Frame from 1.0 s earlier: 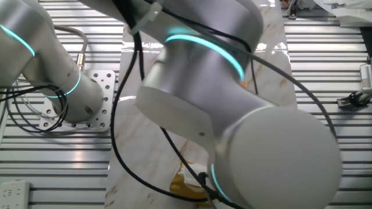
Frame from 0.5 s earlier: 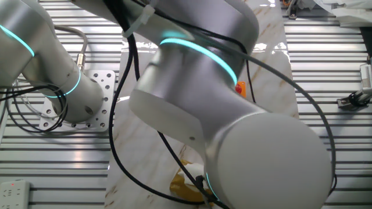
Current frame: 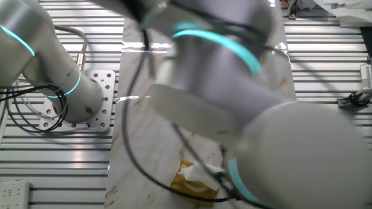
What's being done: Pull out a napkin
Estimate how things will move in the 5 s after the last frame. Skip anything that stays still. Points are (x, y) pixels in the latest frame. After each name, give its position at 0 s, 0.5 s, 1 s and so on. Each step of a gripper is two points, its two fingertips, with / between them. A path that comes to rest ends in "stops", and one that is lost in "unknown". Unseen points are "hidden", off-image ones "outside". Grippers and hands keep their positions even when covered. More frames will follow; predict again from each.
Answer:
white paper napkin: (203, 174) (230, 165) (238, 156) (240, 129) (242, 115) (243, 114) (242, 117) (242, 120) (239, 124) (235, 129) (230, 135)
black two-finger gripper: (222, 176)/(222, 173) (245, 166)/(245, 163) (252, 156)/(252, 153) (256, 128)/(256, 124) (257, 113)/(257, 109) (256, 112)/(256, 109) (255, 114)/(255, 111) (254, 116)/(254, 113) (254, 118)/(253, 111) (255, 118)/(253, 104) (257, 119)/(253, 98)

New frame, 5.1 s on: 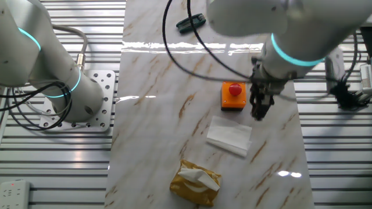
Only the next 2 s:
black two-finger gripper: (257, 119)/(253, 96) (254, 103)/(251, 81) (250, 94)/(247, 73) (250, 90)/(248, 76) (249, 83)/(248, 80)

